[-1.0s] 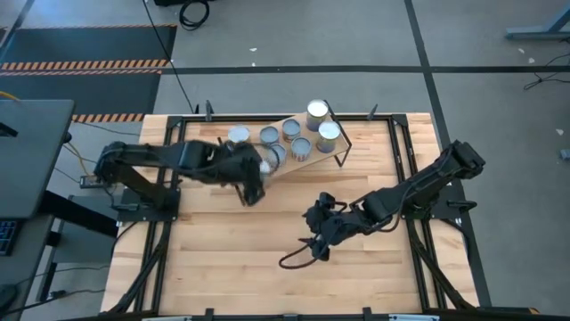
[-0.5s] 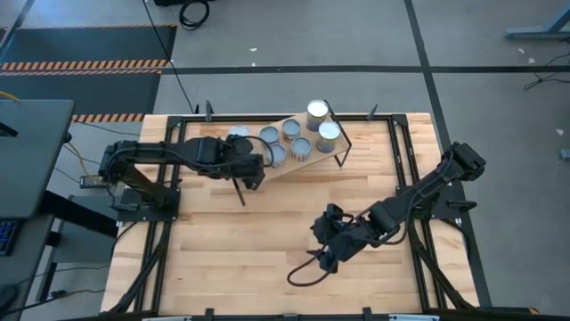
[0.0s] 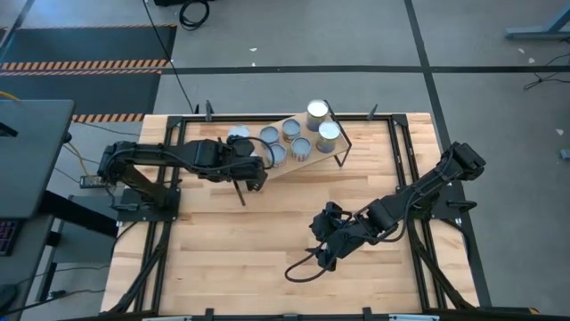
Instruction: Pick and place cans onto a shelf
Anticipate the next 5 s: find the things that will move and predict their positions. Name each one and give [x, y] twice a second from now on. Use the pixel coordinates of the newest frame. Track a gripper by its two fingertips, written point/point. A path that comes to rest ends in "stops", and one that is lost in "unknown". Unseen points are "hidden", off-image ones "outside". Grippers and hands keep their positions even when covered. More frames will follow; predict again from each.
robot's left gripper: [238, 157]/[256, 169] [233, 158]/[252, 170] [263, 145]/[270, 156] [284, 139]/[285, 140] [239, 129]/[239, 129] [205, 144]/[205, 145] [204, 159]/[204, 159] [188, 173]/[188, 173] [189, 179]/[189, 180] [188, 181]/[187, 182] [200, 169]/[200, 170]
robot's right gripper: [306, 250]/[310, 227] [306, 254]/[309, 231] [313, 203]/[313, 182] [346, 140]/[346, 137] [369, 135]/[369, 134] [359, 129]/[359, 129] [355, 124]/[355, 123] [353, 148]/[353, 147] [370, 156]/[369, 154] [392, 167]/[392, 165] [375, 174]/[374, 173]

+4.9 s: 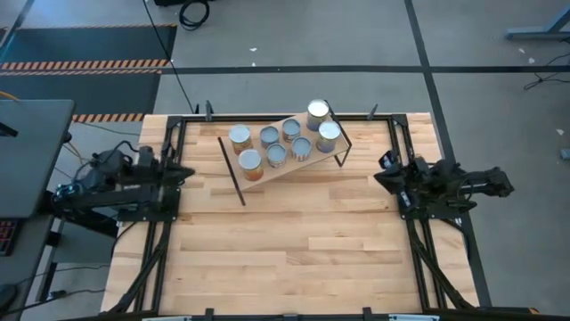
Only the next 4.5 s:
robot's left gripper: [194, 172]/[193, 173] [213, 172]/[213, 174] [219, 187]/[219, 188] stops
robot's right gripper: [376, 175]/[375, 174] [378, 176]/[377, 174] [370, 179]/[370, 177] [364, 183]/[364, 182] [368, 170]/[368, 169] [366, 168]/[366, 166] [356, 178]/[356, 177] stops

